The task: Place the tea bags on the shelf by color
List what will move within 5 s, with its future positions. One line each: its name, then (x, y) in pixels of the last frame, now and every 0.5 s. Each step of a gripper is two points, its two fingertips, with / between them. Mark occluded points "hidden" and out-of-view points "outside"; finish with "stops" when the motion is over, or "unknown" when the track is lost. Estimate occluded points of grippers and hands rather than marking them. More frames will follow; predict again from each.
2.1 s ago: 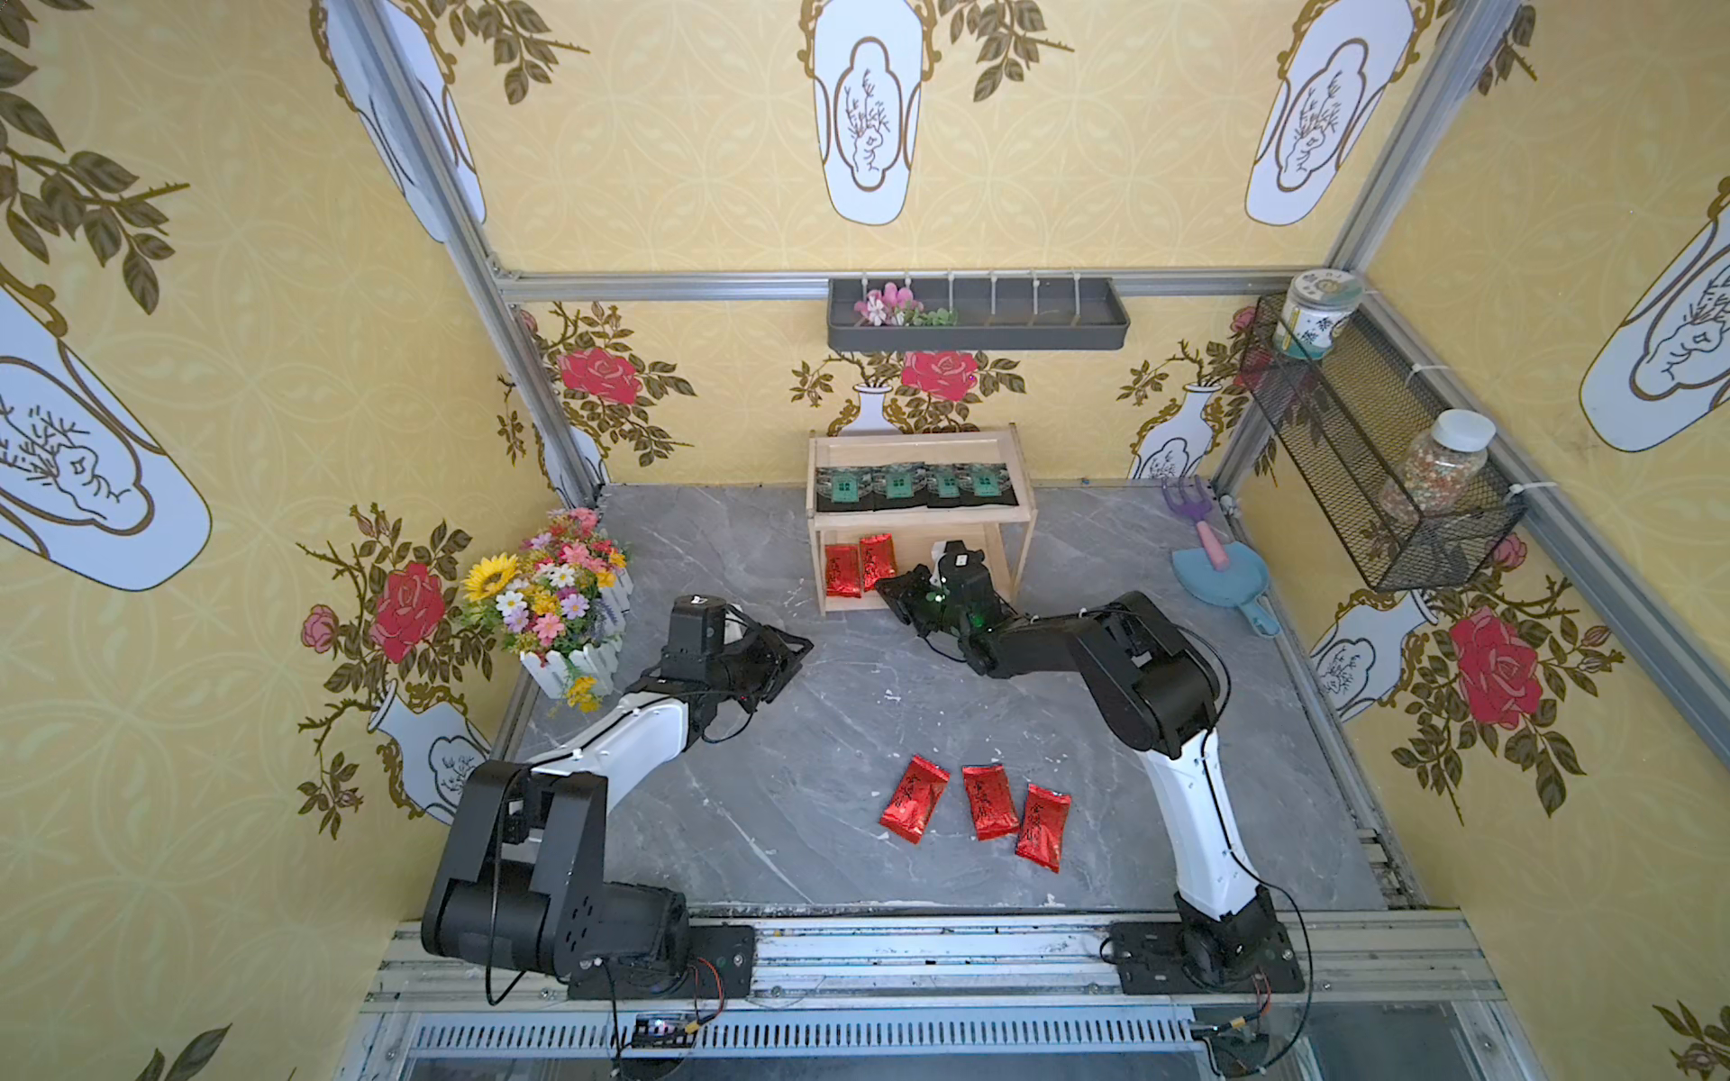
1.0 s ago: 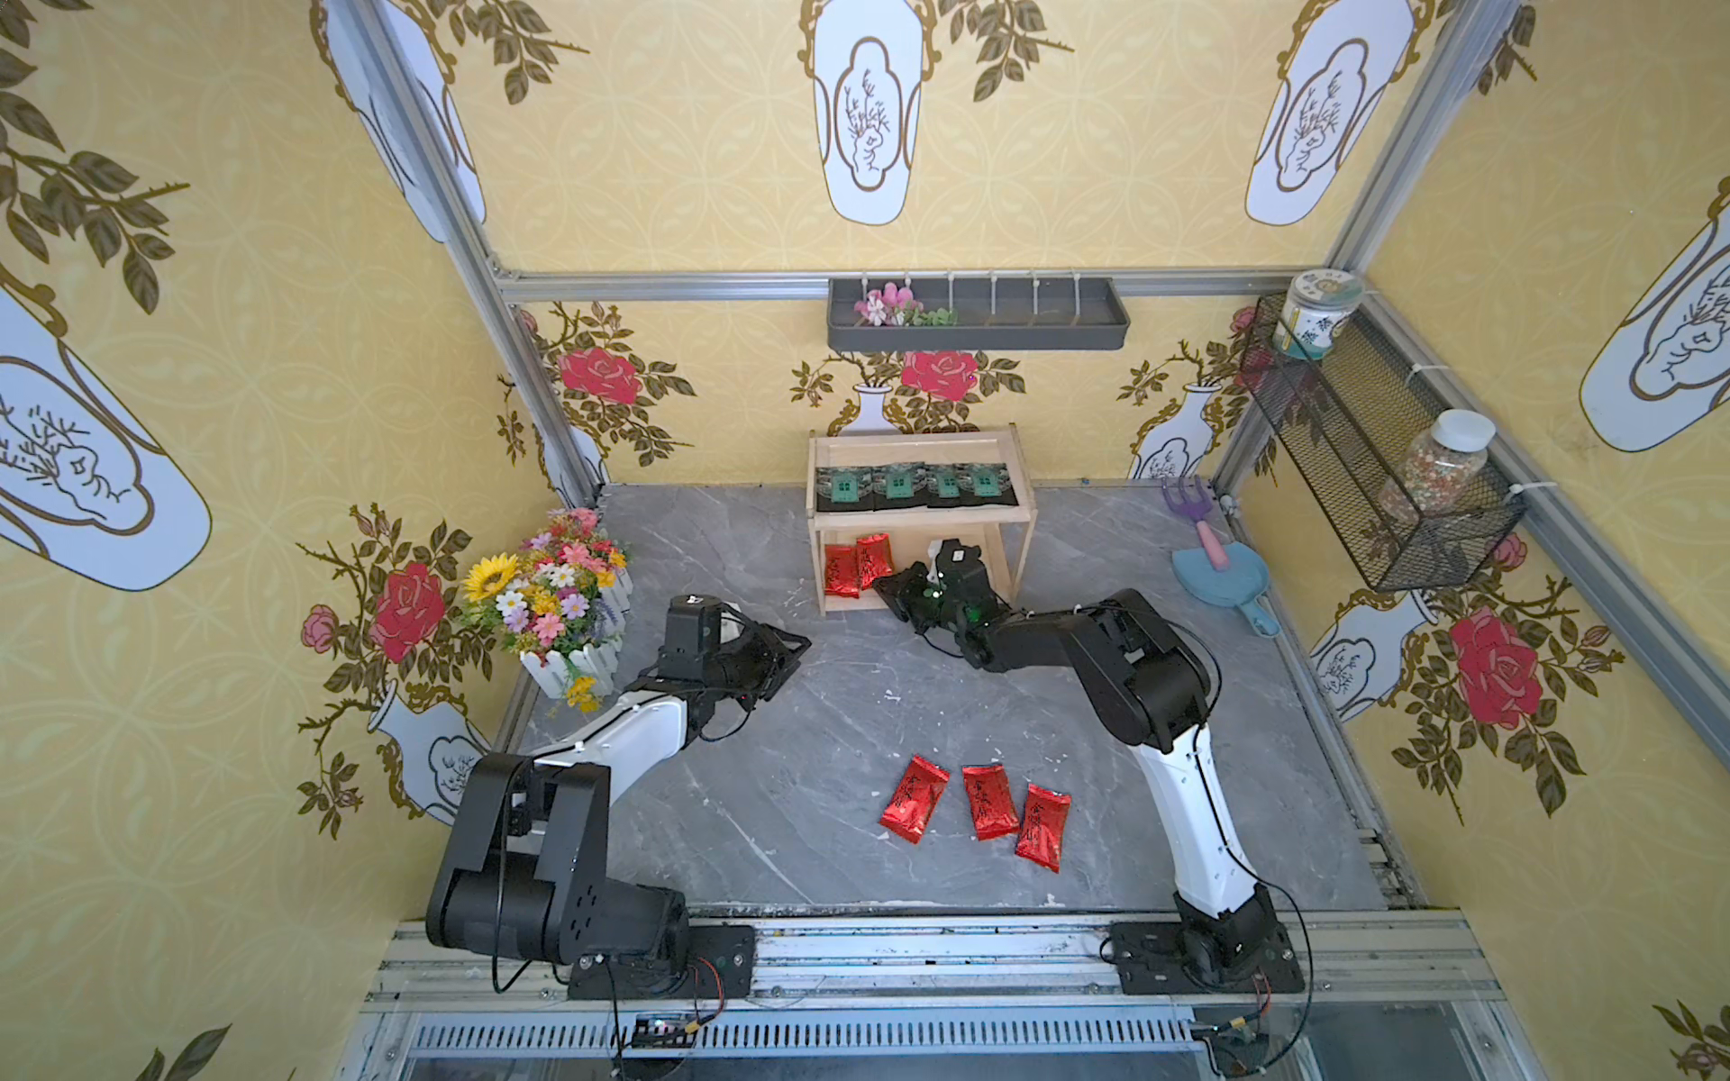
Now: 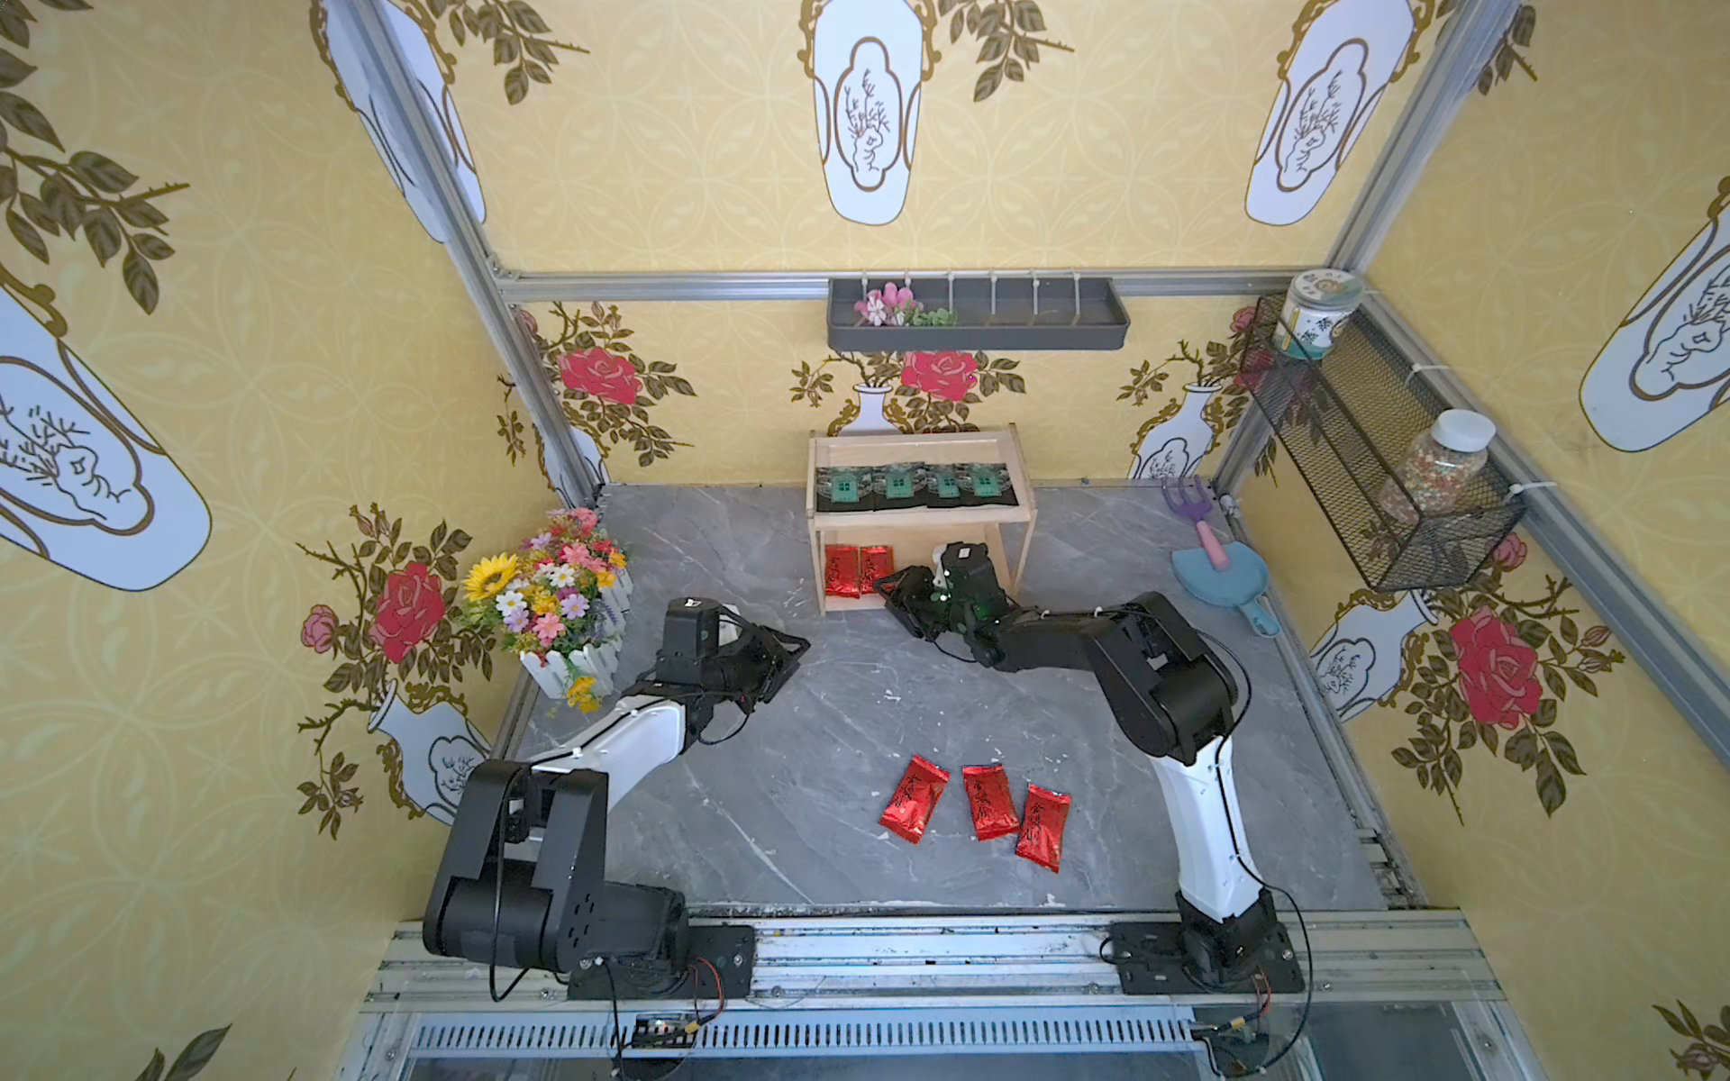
red tea bag: (914, 797) (914, 797) (914, 797) (914, 797) (914, 799) (910, 802) (908, 801) (901, 786) (884, 751) (876, 737) (876, 735)
robot's left gripper: (798, 663)/(807, 644) (833, 715)/(851, 697) (839, 749)/(862, 733) (843, 755)/(865, 738) (838, 759)/(860, 742) (824, 759)/(844, 741) (820, 755)/(839, 737) (818, 753)/(837, 735) (811, 745)/(828, 726) (823, 718)/(840, 700) (840, 711)/(856, 696)
robot's right gripper: (873, 584)/(886, 602) (857, 676)/(884, 680) (888, 789)/(931, 765) (886, 830)/(942, 809) (879, 809)/(935, 795) (872, 808)/(926, 785) (886, 805)/(925, 784) (875, 789)/(909, 769) (866, 758)/(894, 735) (861, 740)/(897, 710) (903, 750)/(933, 750)

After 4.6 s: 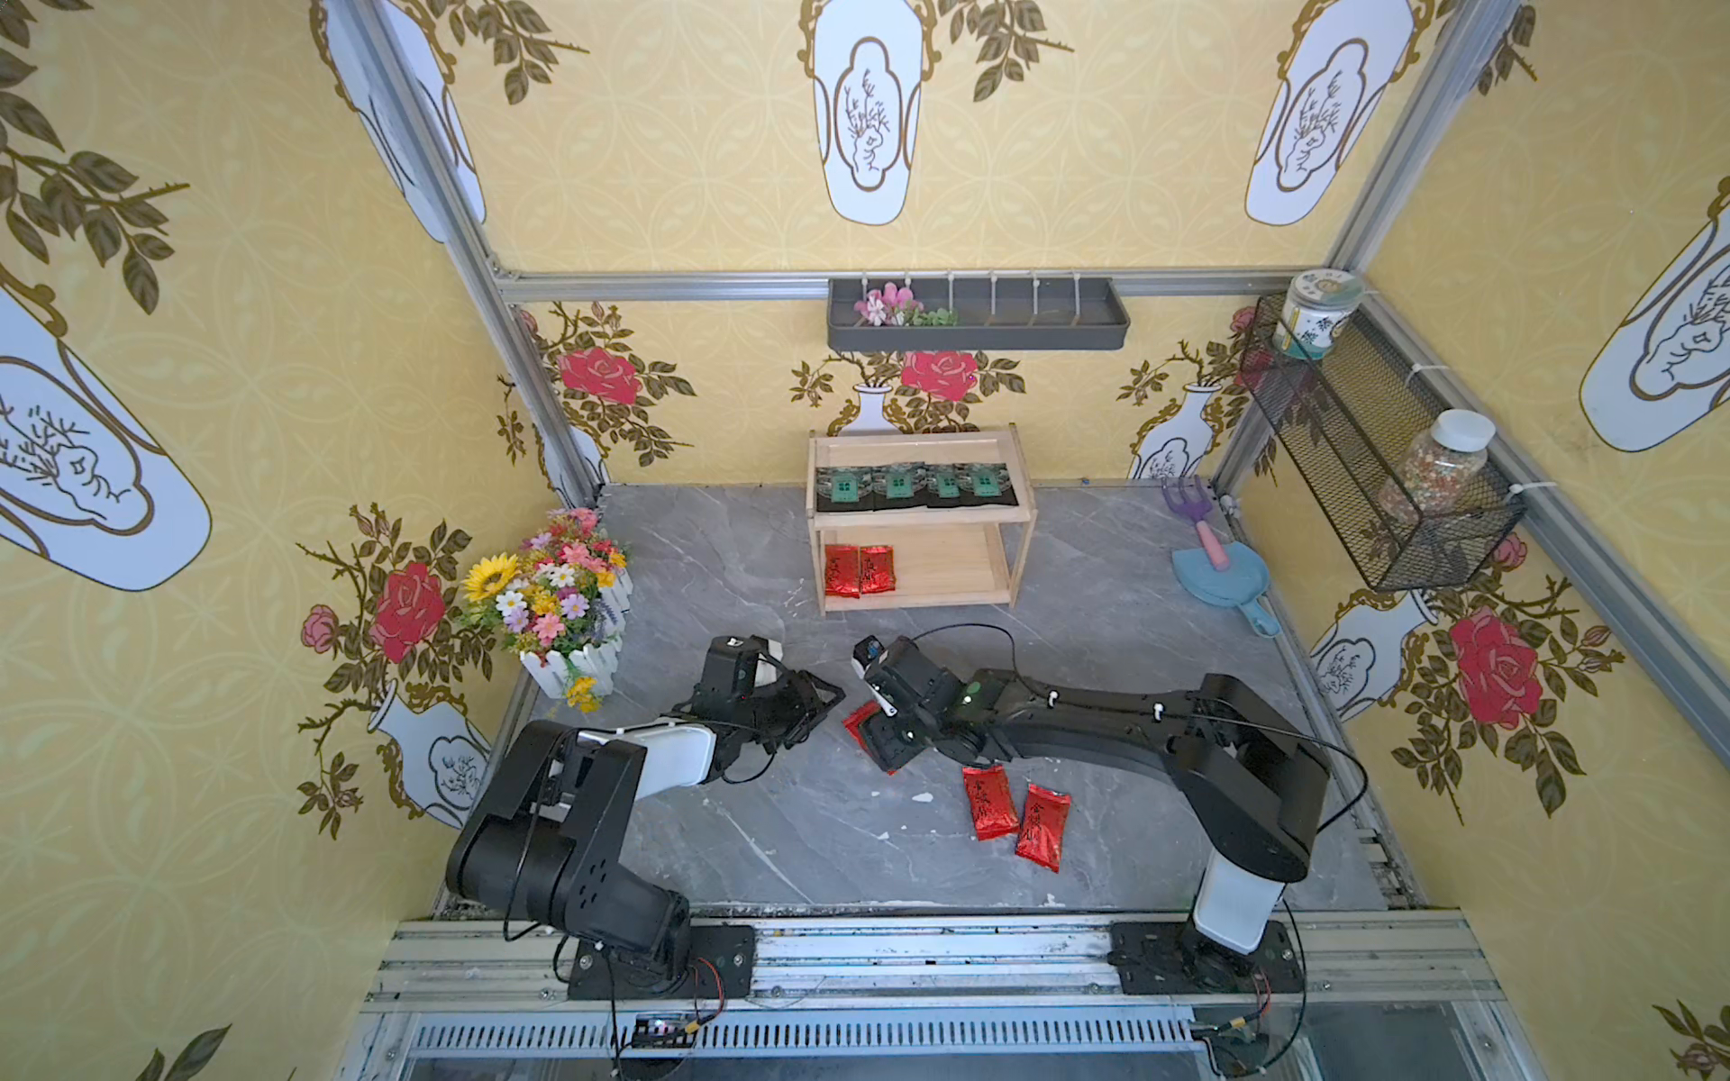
red tea bag: (876, 735) (876, 735) (881, 721) (888, 702) (894, 682) (895, 677) (895, 648) (902, 583) (913, 568) stops
robot's left gripper: (825, 713)/(843, 695) (841, 713)/(856, 699) (849, 724)/(857, 718) (854, 715)/(854, 714) (862, 669)/(863, 669) (864, 663)/(865, 663) (857, 653)/(865, 644) (834, 645)/(846, 631) (834, 655)/(846, 641) stops
robot's right gripper: (867, 738)/(904, 712) (901, 747)/(930, 749) (896, 745)/(919, 751) (909, 727)/(931, 736) (922, 690)/(935, 710) (919, 692)/(921, 696) (919, 671)/(920, 673) (919, 601)/(919, 602) (925, 585)/(925, 586) stops

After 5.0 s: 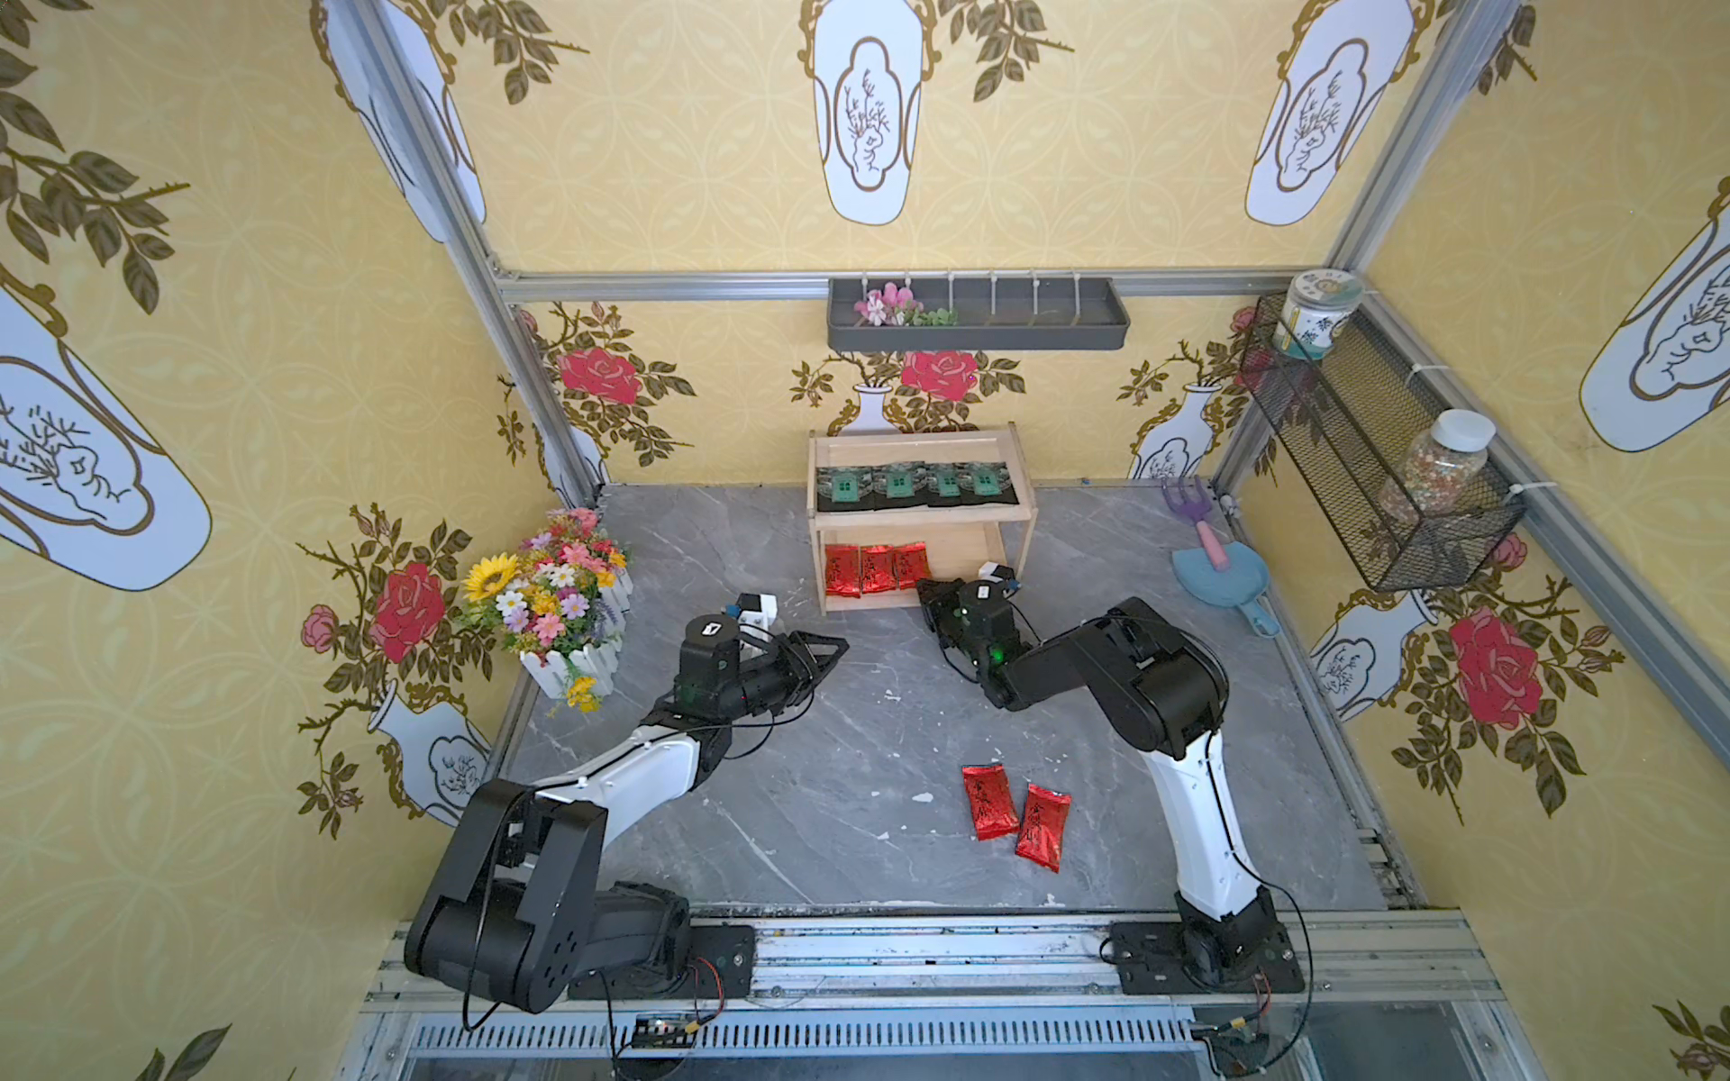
red tea bag: (989, 800) (989, 800) (989, 800) (989, 800) (989, 800) (989, 800) (984, 802) (967, 788) (925, 740) (905, 721) (900, 720)
robot's left gripper: (835, 659)/(846, 645) (835, 660)/(846, 645) (837, 664)/(848, 648) (857, 679)/(872, 664) stops
robot's right gripper: (921, 580)/(922, 584) (922, 578)/(927, 593) (918, 616)/(930, 633) (929, 703)/(968, 706) (947, 772)/(1010, 767) (952, 795)/(1014, 792) (951, 793)/(998, 790) (944, 780)/(983, 776) (886, 734)/(919, 719) (876, 730)/(908, 705) (878, 721)/(919, 704)

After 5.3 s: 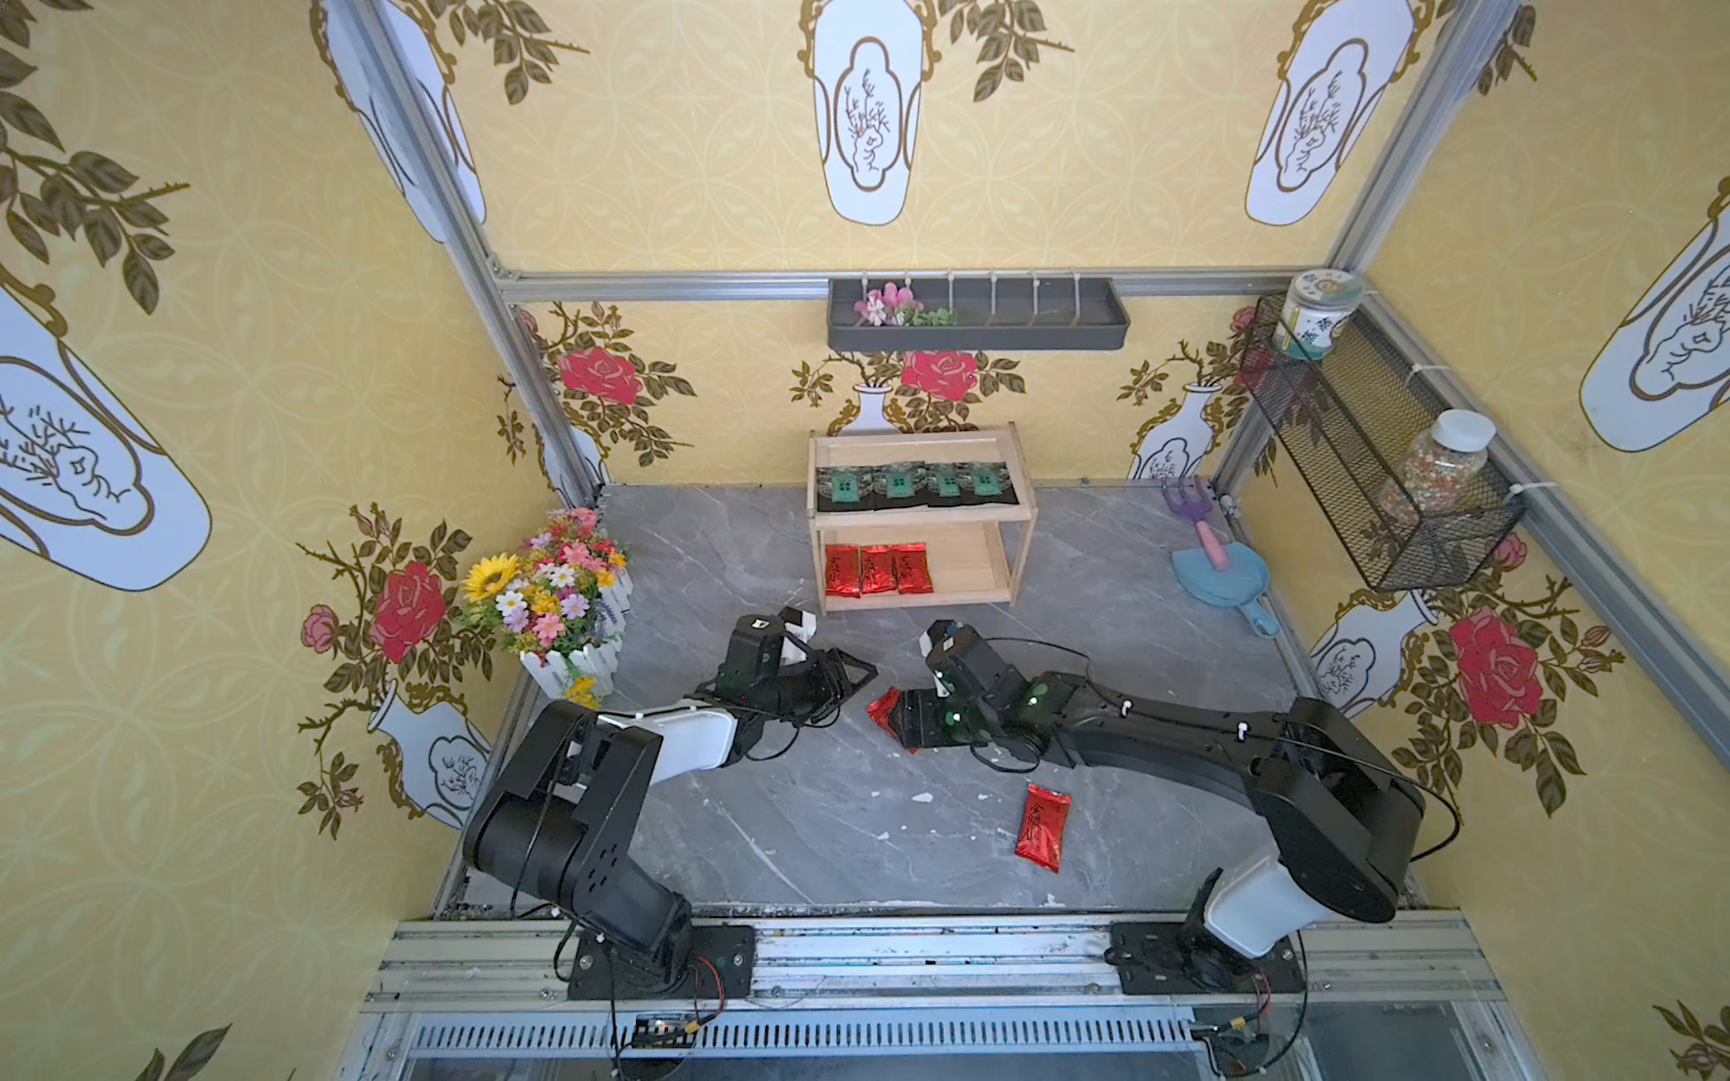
red tea bag: (898, 719) (898, 719) (898, 719) (898, 719) (898, 719) (898, 718) (901, 695) (911, 642) (921, 589) (931, 565) (942, 560)
robot's left gripper: (856, 688)/(876, 672) (859, 692)/(878, 676) (861, 696)/(880, 680) (863, 699)/(882, 684) (863, 702)/(881, 687) (863, 703)/(881, 688) (862, 679)/(880, 665) (848, 650)/(867, 635) stops
robot's right gripper: (890, 721)/(934, 719) (919, 729)/(955, 745) (920, 726)/(946, 750) (922, 724)/(942, 751) (922, 729)/(930, 744) (926, 738)/(927, 740) (927, 728)/(928, 729) (925, 669)/(925, 671) (932, 599)/(933, 600) (957, 581)/(957, 582) (960, 576)/(960, 577)

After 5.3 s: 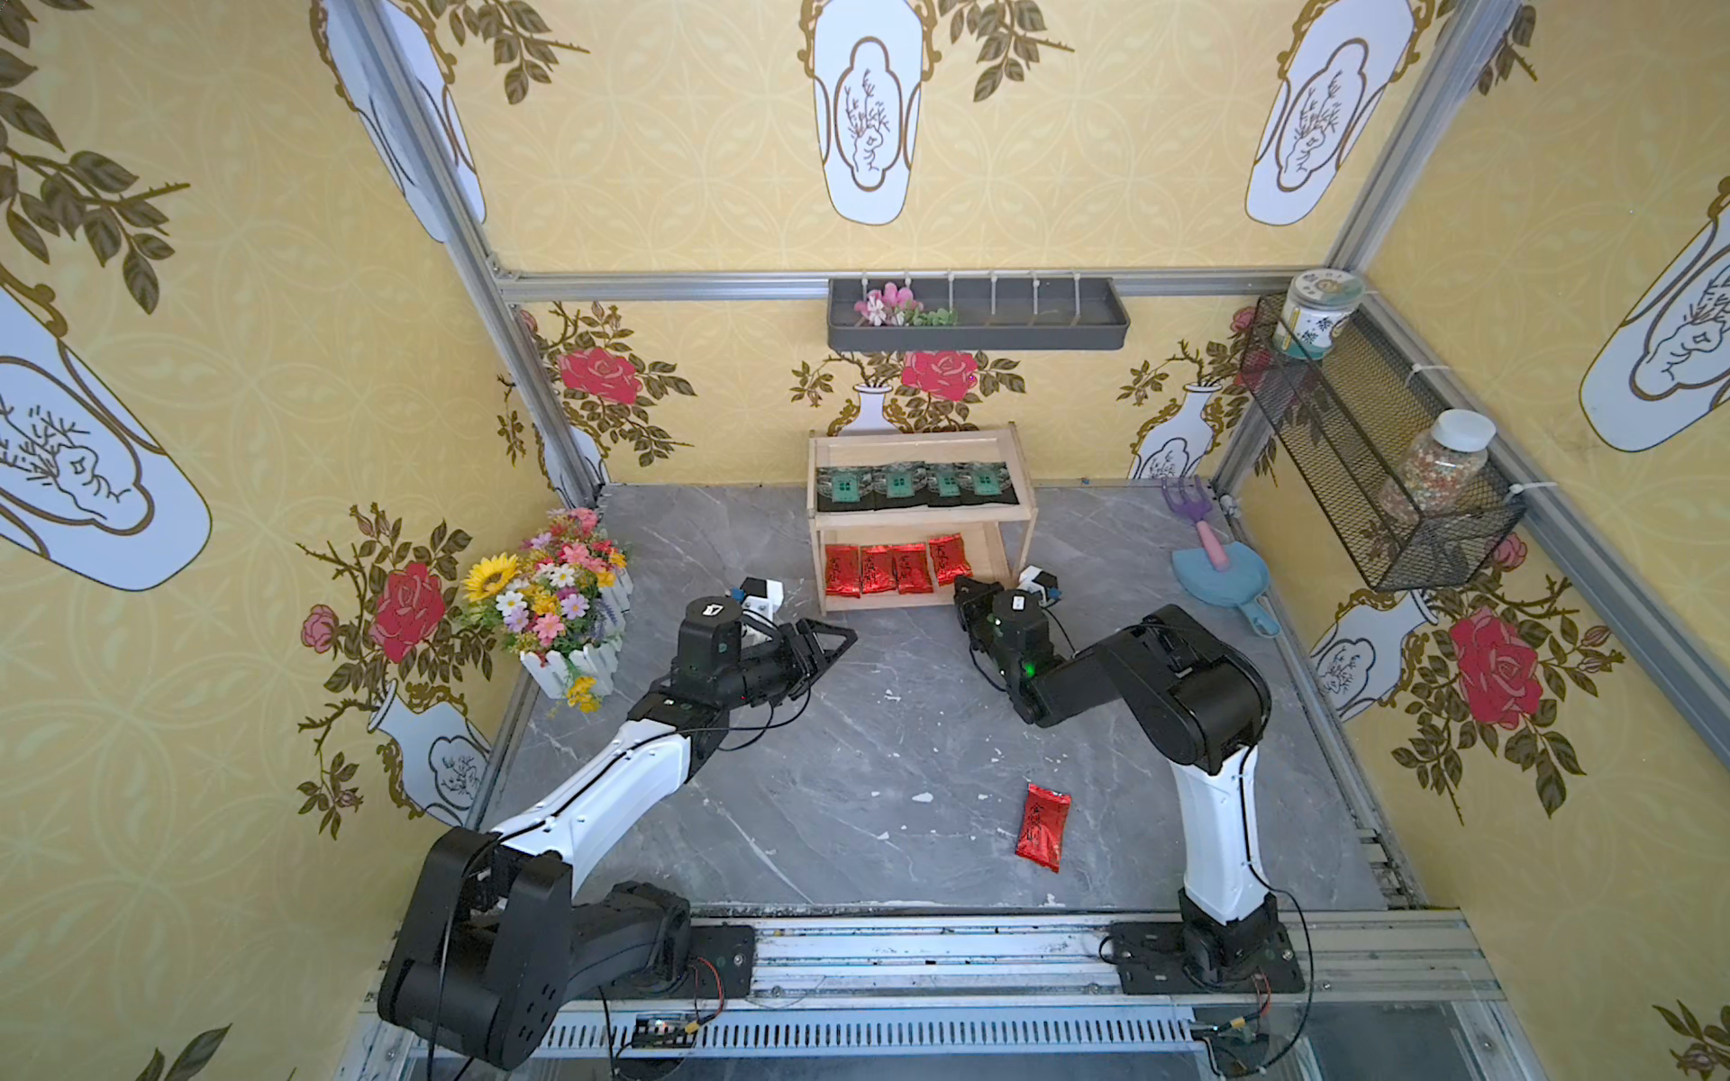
robot's left gripper: (836, 654)/(854, 636) (834, 654)/(852, 636) (835, 656)/(852, 637) (834, 657)/(852, 638) (834, 657)/(852, 638) (853, 687)/(876, 670) (865, 690)/(892, 679) (866, 695)/(895, 685) (873, 701)/(902, 692) stops
robot's right gripper: (959, 578)/(959, 579) (955, 579)/(955, 580) (955, 580)/(955, 581) (953, 582)/(954, 587) (951, 583)/(955, 602) (924, 627)/(948, 642) (975, 735)/(1016, 737) (1009, 760)/(1056, 761) (1017, 786)/(1092, 793) (1024, 811)/(1098, 830) (1013, 814)/(1065, 827)

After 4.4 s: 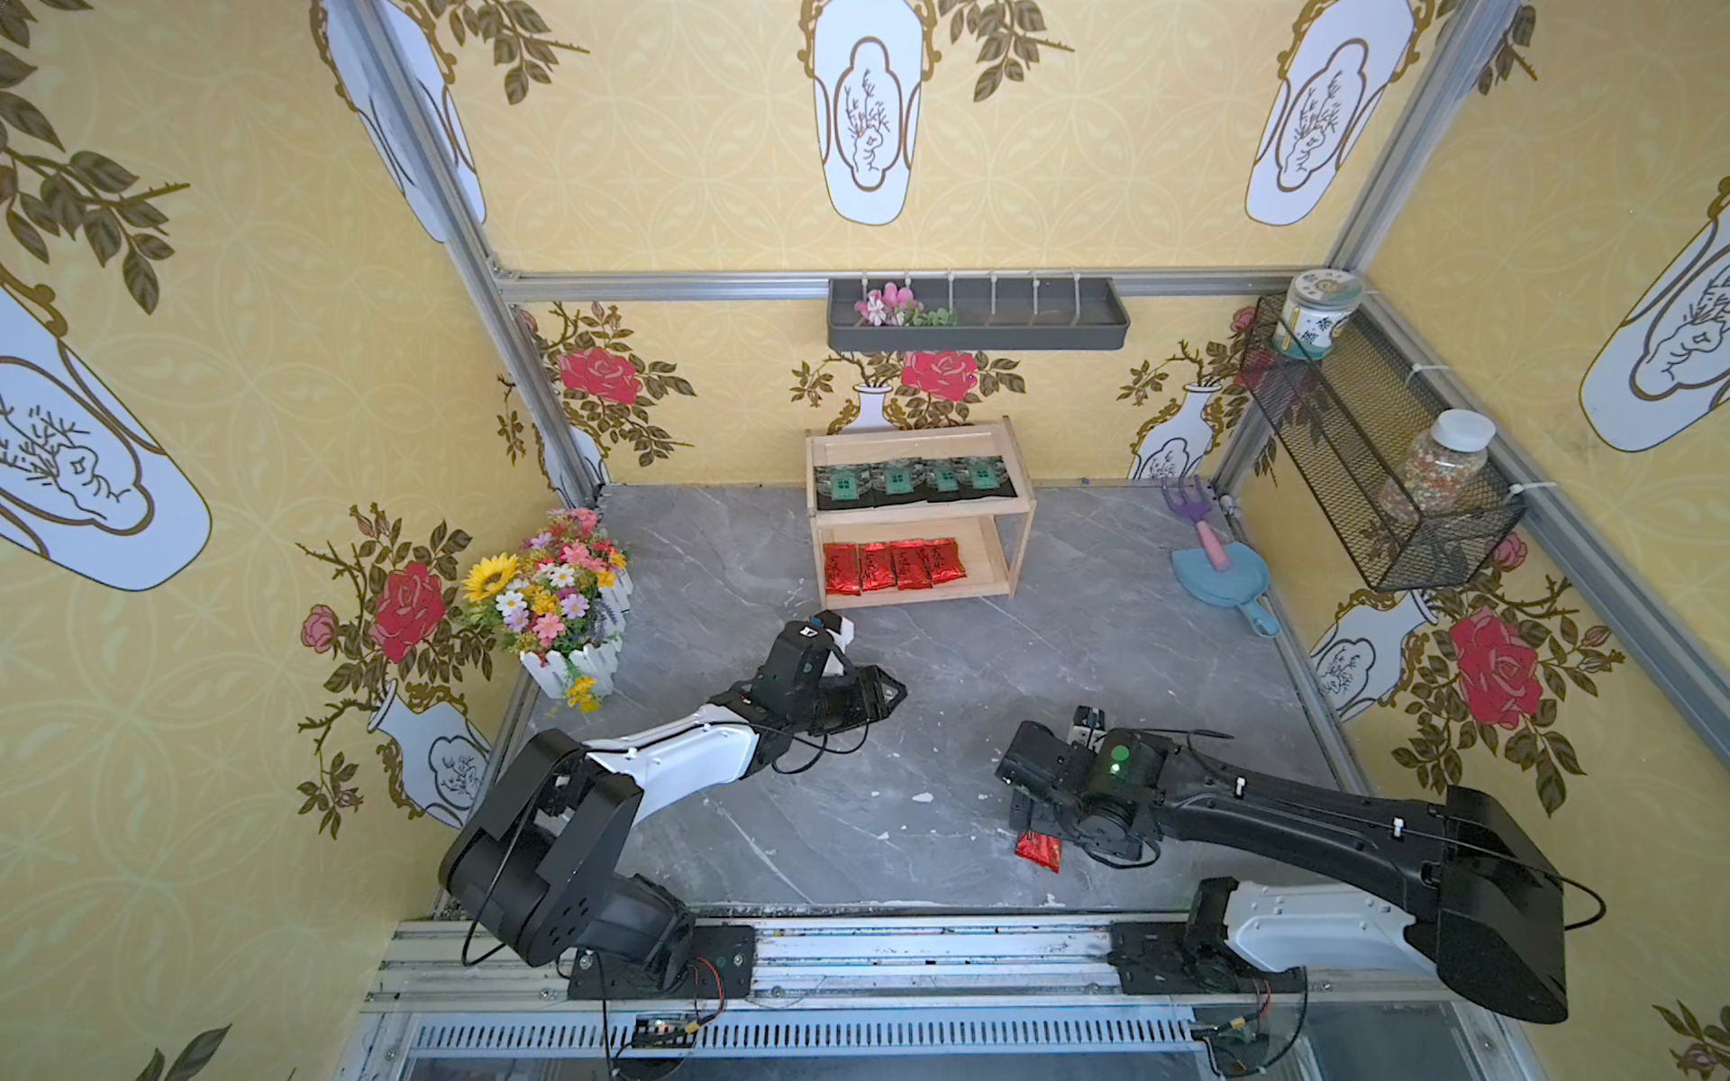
red tea bag: (1041, 827) (1041, 827) (1021, 801) (1001, 775) (950, 738) (934, 728) (930, 727) (930, 727) (927, 730) (927, 715) (940, 645)
robot's left gripper: (876, 702)/(905, 692) (877, 704)/(907, 694) (877, 704)/(906, 695) (875, 701)/(904, 691) (867, 699)/(896, 688) (878, 697)/(904, 684) (894, 700)/(918, 687) (894, 703)/(917, 690) (894, 704)/(917, 691) (891, 692)/(913, 679) (877, 671)/(900, 656)
robot's right gripper: (1026, 810)/(1103, 828) (1017, 814)/(1070, 828) (1012, 809)/(1058, 820) (983, 774)/(1024, 777) (910, 729)/(943, 717) (905, 717)/(949, 701) (958, 743)/(988, 760) (951, 744)/(964, 762) (952, 750)/(954, 754) (951, 741)/(952, 743) (967, 670)/(967, 671)

